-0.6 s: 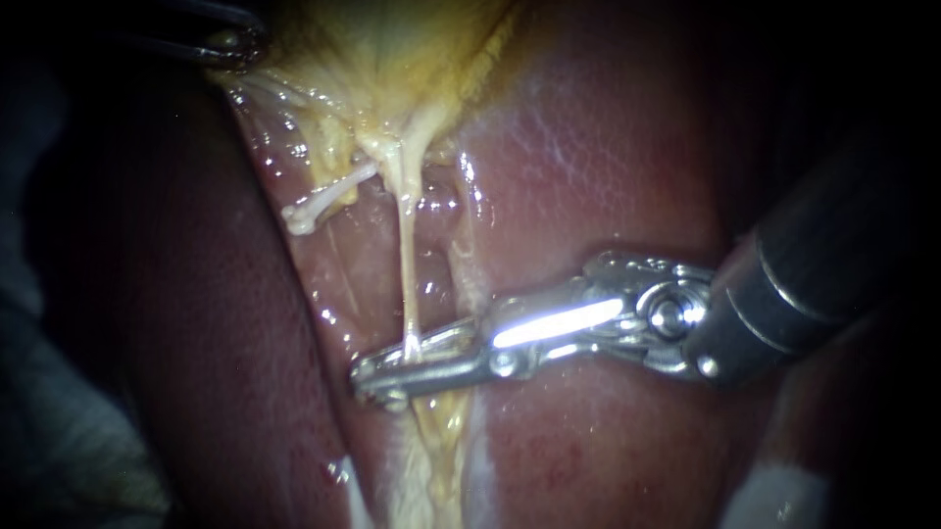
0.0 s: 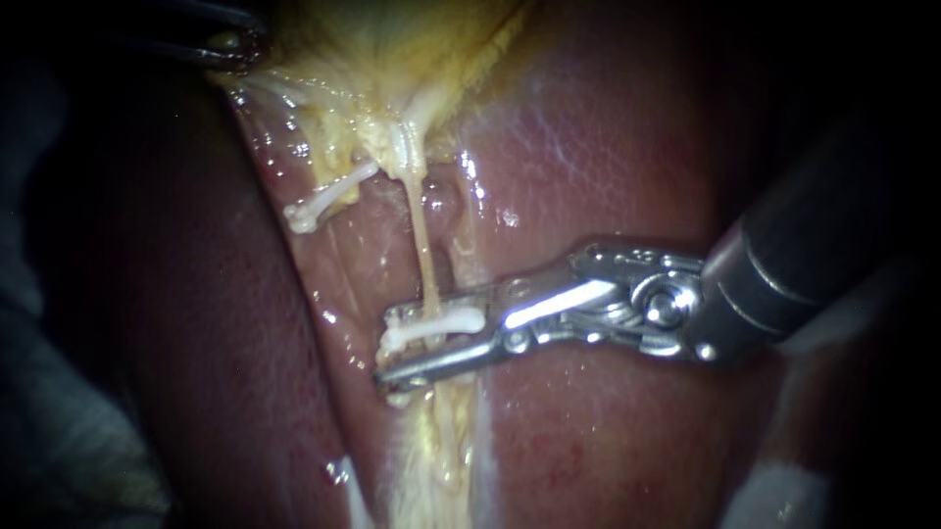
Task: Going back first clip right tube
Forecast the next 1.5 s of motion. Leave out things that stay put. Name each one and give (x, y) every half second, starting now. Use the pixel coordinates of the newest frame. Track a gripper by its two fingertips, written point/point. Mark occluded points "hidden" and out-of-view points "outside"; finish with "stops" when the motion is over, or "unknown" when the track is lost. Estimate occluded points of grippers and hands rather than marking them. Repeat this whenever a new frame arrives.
white surgical clip: (434, 328) (431, 335) (441, 342) (463, 353)
yellow gallbladder with tube: (391, 66) (394, 71) (407, 78) (430, 93)
left gripper: (266, 29)/(257, 54) (268, 35)/(259, 60) (298, 58)/(288, 83) (351, 98)/(340, 121)
right gripper: (387, 313)/(376, 379) (456, 278)/(447, 357) (535, 257)/(528, 355) (576, 245)/(567, 344)

